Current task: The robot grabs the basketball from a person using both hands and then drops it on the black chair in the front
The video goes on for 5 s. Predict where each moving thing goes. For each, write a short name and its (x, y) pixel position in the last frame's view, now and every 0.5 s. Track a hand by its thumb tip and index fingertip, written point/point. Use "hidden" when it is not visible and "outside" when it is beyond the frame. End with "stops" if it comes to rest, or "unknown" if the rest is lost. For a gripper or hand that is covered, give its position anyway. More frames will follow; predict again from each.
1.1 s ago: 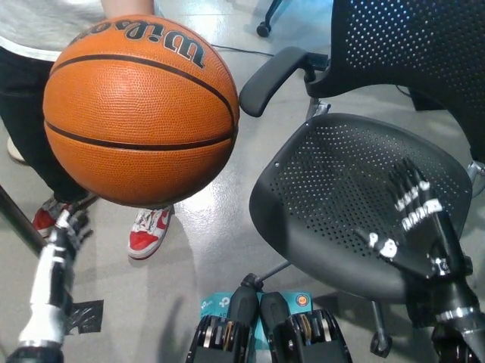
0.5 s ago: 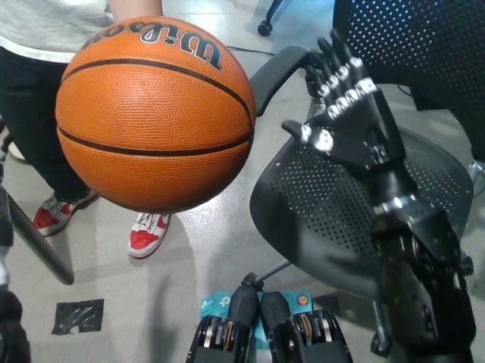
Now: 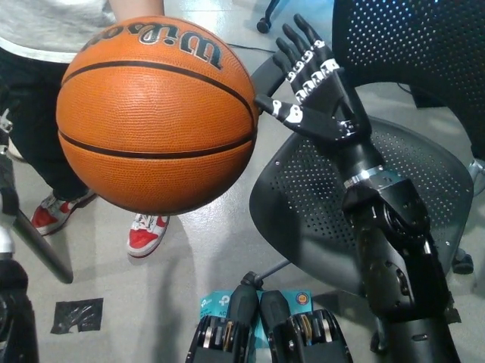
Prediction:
orange basketball: (157, 115) (144, 119) (140, 126) (135, 132) (127, 145) (148, 121) (176, 45) (214, 0) (306, 0) (370, 6) (375, 38)
left robot hand: (0, 127)/(6, 87) (4, 138)/(16, 71) (13, 116)/(41, 73) (12, 119)/(36, 78) (2, 133)/(29, 92) (27, 113)/(51, 80) (44, 26)/(61, 0) (71, 0)/(83, 0) (190, 0)/(197, 0) (285, 0)/(285, 0) (312, 0)/(302, 0)
right robot hand: (256, 99)/(296, 15) (242, 103)/(279, 23) (239, 113)/(249, 60) (236, 121)/(230, 86) (221, 143)/(221, 96) (241, 106)/(261, 63) (294, 11)/(306, 0) (345, 0)/(362, 0) (424, 0)/(436, 0) (475, 3)/(483, 0) (466, 20)/(482, 1)
human hand: (108, 119)/(145, 161) (99, 123)/(136, 164) (97, 129)/(135, 170) (94, 135)/(130, 176) (91, 147)/(125, 188) (106, 130)/(140, 178) (202, 157)/(177, 169) (173, 121)/(145, 159) (88, 101)/(87, 120) (80, 89)/(95, 103) (84, 82)/(100, 96)

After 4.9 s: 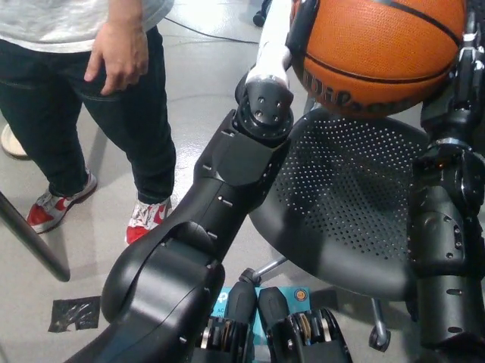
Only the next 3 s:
orange basketball: (379, 32) (361, 65) (387, 115) (396, 134) (386, 135) (374, 135) (382, 132)
left robot hand: (313, 0)/(305, 0) (307, 0)/(293, 0) (166, 0)/(153, 0) (148, 0)/(143, 0) (150, 99)/(142, 63) (129, 219)/(115, 174) (112, 232)/(101, 200)
right robot hand: (472, 17)/(483, 0) (440, 32)/(477, 4) outside outside outside (382, 166)/(399, 116) (357, 193)/(376, 144)
human hand: (88, 79)/(104, 94) (68, 92)/(86, 105) (49, 83)/(68, 97) (61, 77)/(78, 92) (70, 75)/(86, 92) stops

